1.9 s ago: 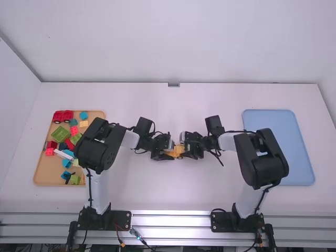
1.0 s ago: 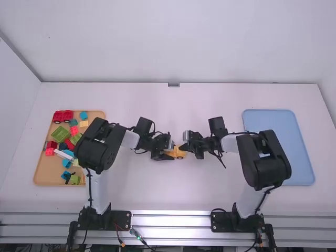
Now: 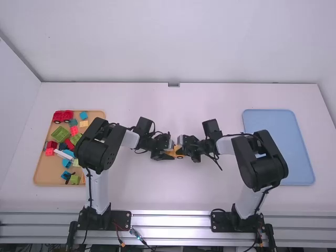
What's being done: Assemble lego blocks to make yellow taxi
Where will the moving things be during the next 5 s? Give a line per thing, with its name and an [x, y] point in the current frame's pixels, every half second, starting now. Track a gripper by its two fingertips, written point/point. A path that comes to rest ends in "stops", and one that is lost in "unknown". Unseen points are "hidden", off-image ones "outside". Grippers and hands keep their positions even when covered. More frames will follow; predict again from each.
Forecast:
robot's left gripper: [175, 147]/[174, 158] [175, 147]/[174, 158] [175, 147]/[174, 158] [175, 147]/[174, 158] [175, 147]/[174, 158] [176, 144]/[174, 160] [169, 142]/[170, 158] [142, 116]/[149, 128] [91, 91]/[111, 88] [70, 98]/[93, 93] [62, 103]/[83, 94]
robot's right gripper: [176, 153]/[176, 153] [179, 149]/[179, 149] [177, 149]/[177, 149] [177, 149]/[177, 149] [180, 148]/[180, 148] [180, 146]/[183, 126] [178, 146]/[182, 126] [178, 143]/[182, 123] [177, 141]/[182, 121] [177, 140]/[182, 120] [176, 134]/[183, 115]

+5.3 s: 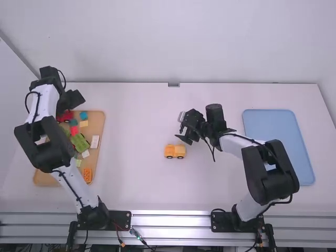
pale yellow lego block: [83, 124] [83, 124] [83, 124] [83, 124] [84, 124] [84, 125] [85, 126] [85, 126] [106, 134] [128, 141] [138, 149]
robot's left gripper: [63, 113]/[81, 102] [73, 122]/[89, 111] [72, 129]/[84, 115] [77, 130]/[84, 119] [81, 130]/[87, 119] [83, 128]/[87, 121] [84, 128]/[86, 124] [83, 129]/[85, 125] [104, 119]/[106, 115] [126, 142]/[128, 136] [142, 150]/[143, 145]

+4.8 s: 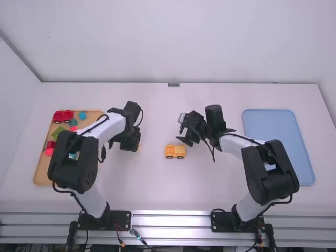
pale yellow lego block: [135, 148] [142, 151] [145, 152] stops
robot's left gripper: [134, 150]/[136, 145] [144, 152]/[145, 146] [144, 155]/[145, 150] [144, 159]/[146, 145] [138, 149]/[146, 133] [134, 109]/[155, 107] [127, 98]/[147, 106] [141, 106]/[147, 124] [147, 124]/[143, 145] [149, 129]/[148, 149] [148, 141]/[148, 159]
robot's right gripper: [177, 136]/[183, 117] [177, 136]/[183, 117] [177, 137]/[183, 117] [177, 137]/[183, 118] [177, 137]/[184, 118] [177, 136]/[183, 117] [176, 135]/[183, 116] [177, 135]/[182, 115] [176, 137]/[181, 116] [172, 142]/[176, 121] [176, 143]/[179, 122]

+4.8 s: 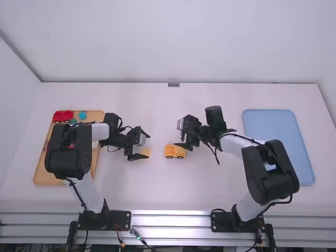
pale yellow lego block: [145, 153] [145, 153] [145, 153] [145, 152] [145, 148] [152, 147] [159, 146] [166, 145] [169, 147] [170, 149] [170, 149]
robot's left gripper: [150, 138]/[149, 157] [148, 144]/[148, 159] [148, 148]/[148, 159] [148, 150]/[148, 156] [149, 144]/[149, 151] [155, 141]/[155, 147] [168, 143]/[167, 149] [170, 143]/[170, 149] [171, 143]/[171, 149] [174, 147]/[174, 152] [173, 146]/[173, 151]
robot's right gripper: [175, 143]/[178, 122] [176, 143]/[179, 123] [175, 144]/[178, 123] [175, 144]/[177, 123] [179, 148]/[182, 127] [181, 156]/[184, 135] [178, 160]/[180, 140] [176, 159]/[177, 141] [175, 156]/[175, 145] stops

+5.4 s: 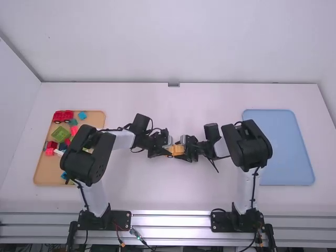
robot's left gripper: [171, 148]/[171, 153] [172, 146]/[172, 152] [173, 147]/[173, 152] [174, 146]/[173, 151] [174, 146]/[173, 151] [174, 145]/[174, 151] [174, 142]/[174, 154] [173, 137]/[173, 154] [173, 144]/[173, 144] [173, 147]/[173, 147] [174, 148]/[174, 148]

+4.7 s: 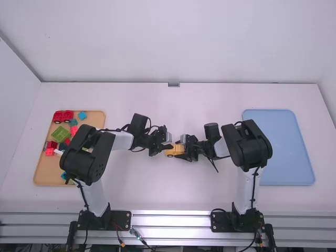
robot's left gripper: [173, 148]/[173, 148] [173, 148]/[173, 148] [173, 148]/[173, 148] [168, 131]/[171, 147] [143, 108]/[154, 124] [130, 106]/[144, 117] [118, 109]/[136, 114] [96, 127]/[117, 123] [81, 145]/[104, 142] [62, 166]/[87, 158] [66, 170]/[88, 164]
robot's right gripper: [175, 155]/[176, 143] [175, 155]/[176, 143] [175, 155]/[176, 143] [175, 154]/[176, 143] [174, 157]/[176, 139] [177, 155]/[181, 137] [180, 144]/[187, 125] [189, 133]/[199, 115] [189, 126]/[200, 107] [188, 114]/[202, 96] [188, 108]/[202, 89]

